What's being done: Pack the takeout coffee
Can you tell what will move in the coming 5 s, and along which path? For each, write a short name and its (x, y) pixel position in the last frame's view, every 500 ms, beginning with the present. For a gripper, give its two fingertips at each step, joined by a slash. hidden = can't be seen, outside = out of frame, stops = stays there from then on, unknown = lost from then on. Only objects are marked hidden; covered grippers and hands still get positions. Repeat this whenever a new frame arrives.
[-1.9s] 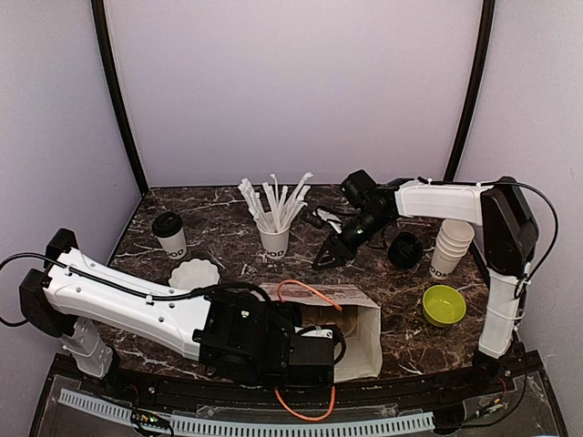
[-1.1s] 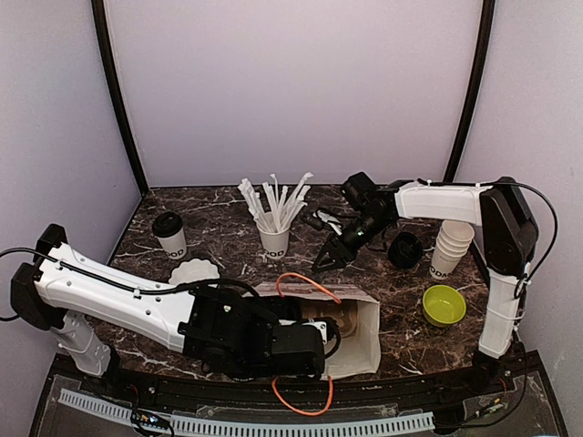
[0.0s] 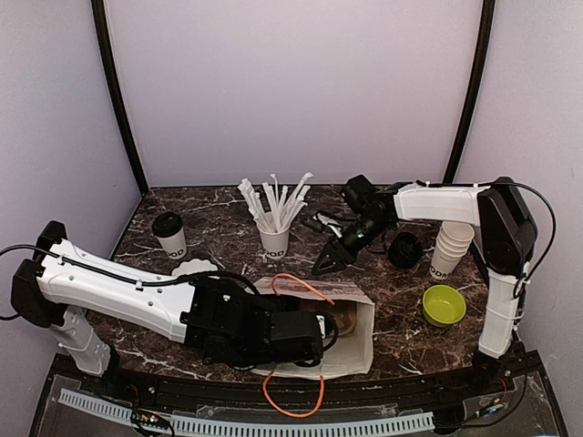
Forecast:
white paper bag with orange handles: (312, 328) (307, 323) (300, 324) (297, 320) (302, 299) (307, 280) (306, 280) (311, 283) (328, 280) (326, 280) (332, 282)
white coffee cup with black lid: hidden hidden hidden hidden hidden (283, 291) (289, 292) (293, 299) hidden hidden hidden
brown cardboard cup carrier: (313, 316) (311, 312) (308, 312) (310, 310) (312, 303) (313, 298) (316, 304) hidden hidden hidden hidden
robot's left gripper: (275, 299)/(278, 333) (275, 295)/(278, 328) (274, 296)/(278, 328) (274, 295)/(278, 327) (278, 279)/(284, 311) (285, 271)/(291, 301) (289, 274)/(296, 302) (285, 285)/(293, 310) (298, 278)/(306, 305) (304, 281)/(311, 310) (311, 281)/(318, 310)
robot's right gripper: (314, 273)/(318, 266) (313, 279)/(317, 273) (307, 289)/(310, 285) (311, 281)/(316, 277) (341, 254)/(347, 247) (350, 257)/(354, 251) (350, 260)/(353, 256) (352, 259)/(356, 255) (359, 256)/(364, 252) (364, 254)/(368, 250) (365, 254)/(369, 250)

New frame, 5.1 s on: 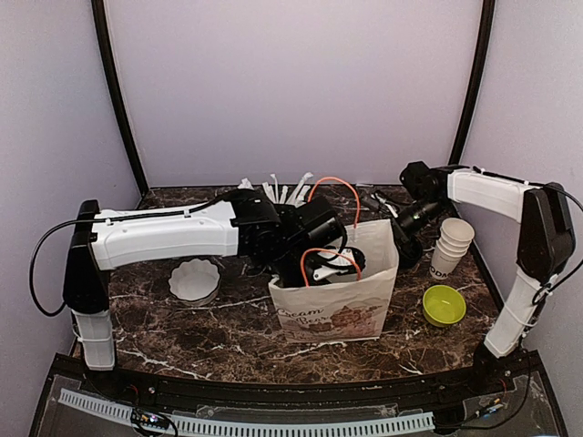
white paper bag with orange handles: (334, 282) (334, 284) (331, 282) (331, 280) (340, 292) (351, 325) (353, 343) (351, 325) (339, 279) (340, 261) (339, 272)
white coffee cup with black lid: hidden hidden hidden hidden (311, 310) (317, 326) (318, 335) (317, 325) hidden hidden hidden
robot's left gripper: (313, 280)/(321, 309) (322, 264)/(333, 306) (319, 222)/(336, 268) (297, 179)/(323, 227) (191, 144)/(232, 180) (177, 151)/(221, 178) (195, 143)/(239, 170) (196, 152)/(239, 177) (166, 177)/(205, 191) (147, 203)/(184, 210) (145, 211)/(178, 214)
robot's right gripper: (366, 253)/(369, 249) (368, 244)/(372, 240) (377, 194)/(376, 184) (327, 205)/(326, 200) (349, 226)/(349, 226) (362, 310)/(361, 310) (371, 334)/(370, 333) (359, 302)/(359, 302) (341, 221)/(341, 220) (327, 203)/(327, 203) (330, 193)/(334, 177)

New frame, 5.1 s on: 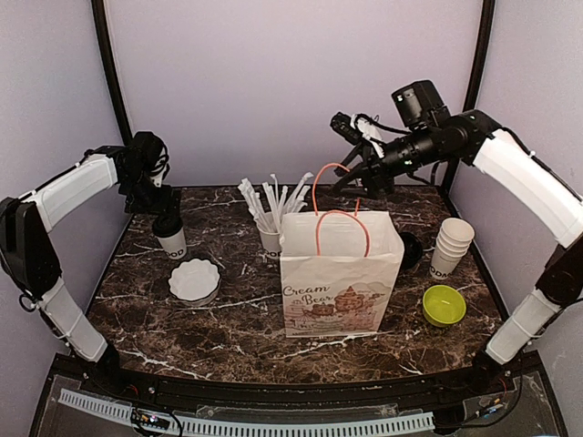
white coffee cup with black lid: (170, 235) (170, 235) (170, 235) (170, 235) (169, 229) (184, 235) (217, 266) (253, 337) (295, 360) (312, 357) (314, 356)
robot's left gripper: (147, 211)/(179, 215) (148, 213)/(177, 217) (151, 217)/(178, 220) (153, 221)/(179, 223) (155, 223)/(178, 225) (173, 190)/(197, 196) (192, 243)/(211, 261) (237, 310)/(244, 343) (290, 337)/(294, 370) (309, 326)/(314, 371) (285, 257)/(293, 311)
robot's right gripper: (334, 190)/(337, 173) (392, 192)/(400, 169) (400, 212)/(410, 191) (399, 211)/(409, 190) (399, 214)/(409, 193) (397, 213)/(407, 193) (399, 209)/(409, 192) (410, 239)/(423, 224) (410, 241)/(421, 225) (410, 243)/(419, 226) (420, 206)/(413, 180)

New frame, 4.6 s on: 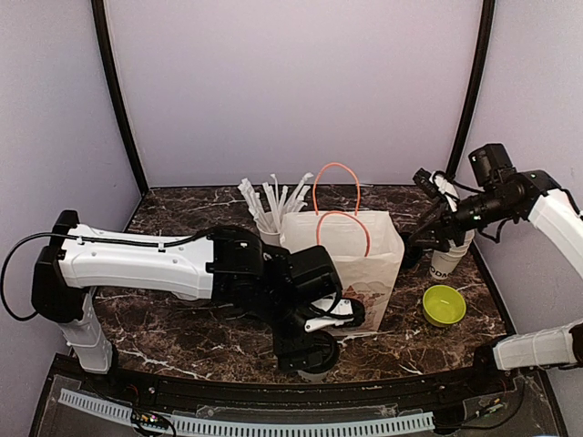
white coffee cup with black lid: (314, 356) (314, 356) (314, 356) (314, 356) (314, 356) (313, 356) (313, 356) (312, 356) (312, 356) (302, 338) (290, 306)
robot's left gripper: (310, 324)/(315, 369) (269, 235)/(281, 288) (161, 178)/(196, 193) (155, 191)/(190, 203) (155, 190)/(190, 202) (157, 190)/(191, 202) (158, 190)/(193, 203) (160, 191)/(194, 204) (163, 193)/(196, 207) (164, 194)/(197, 208) (200, 165)/(224, 179)
robot's right gripper: (411, 240)/(419, 223) (413, 216)/(402, 190) (344, 328)/(326, 298) (327, 353)/(308, 319) (325, 362)/(305, 327) (326, 366)/(307, 331) (324, 366)/(307, 334) (324, 367)/(306, 335) (324, 371)/(305, 337) (324, 369)/(306, 338) (316, 311)/(294, 267)

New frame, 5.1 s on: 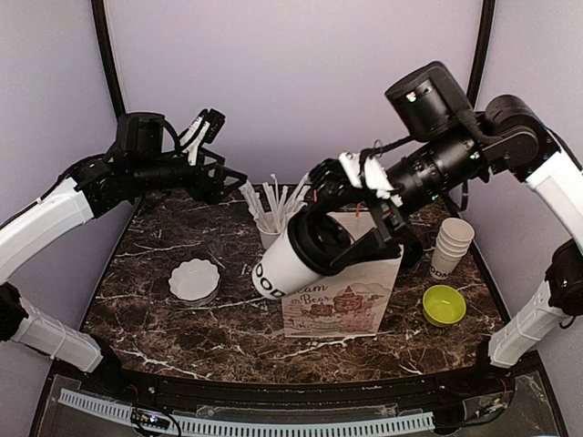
white paper bag with orange handles: (339, 273) (339, 273) (339, 273) (339, 273) (338, 272) (315, 259) (314, 256) (315, 260) (315, 271) (319, 289) (323, 301)
white coffee cup with black lid: hidden hidden hidden hidden hidden (291, 271) (291, 271) (291, 275) (291, 284) (292, 295) (295, 301)
white coffee cup with black lid: (301, 255) (366, 146) (370, 156) (371, 162) (359, 212) (352, 226) (350, 240) (336, 253) (337, 273) (346, 292) (345, 296)
robot's left gripper: (225, 162)/(246, 180) (302, 181)/(318, 202) (304, 184)/(321, 206) (309, 176)/(322, 200) (321, 208)/(321, 208) (302, 205)/(304, 210) (300, 196)/(309, 215) (247, 155)/(268, 180) (206, 145)/(233, 162) (205, 145)/(233, 162) (197, 145)/(225, 161)
robot's right gripper: (331, 265)/(313, 217) (400, 157)/(400, 115) (391, 192)/(393, 156) (403, 173)/(404, 134) (382, 219)/(381, 184) (368, 233)/(366, 198) (361, 253)/(357, 216) (336, 249)/(328, 213) (338, 282)/(327, 246) (365, 307)/(351, 271) (367, 310)/(352, 275)

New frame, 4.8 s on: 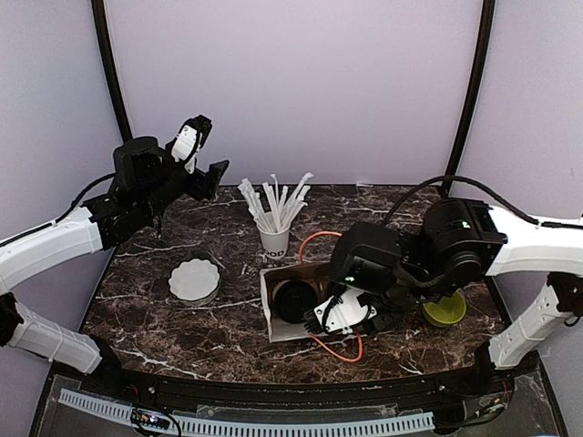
white paper bag with orange handles: (322, 300) (323, 304) (323, 306) (323, 300) (323, 298) (324, 295) (324, 290) (321, 279) (314, 267) (312, 257) (310, 251)
white coffee cup with black lid: (294, 300) (297, 303) (298, 305) (296, 301) (296, 301) (296, 300) (296, 297) (295, 291) (291, 283) hidden hidden
white coffee cup with black lid: (344, 297) (346, 296) (346, 294) (343, 290) (343, 289) (343, 287) (342, 285) (341, 284) hidden hidden hidden
robot's right gripper: (359, 313)/(343, 277) (365, 310)/(352, 275) (358, 314)/(346, 280) (353, 307)/(344, 273) (351, 307)/(343, 275) (349, 301)/(343, 269) (346, 298)/(341, 266) (342, 295)/(336, 263) (335, 287)/(330, 256) (332, 277)/(329, 249) (331, 273)/(327, 248)

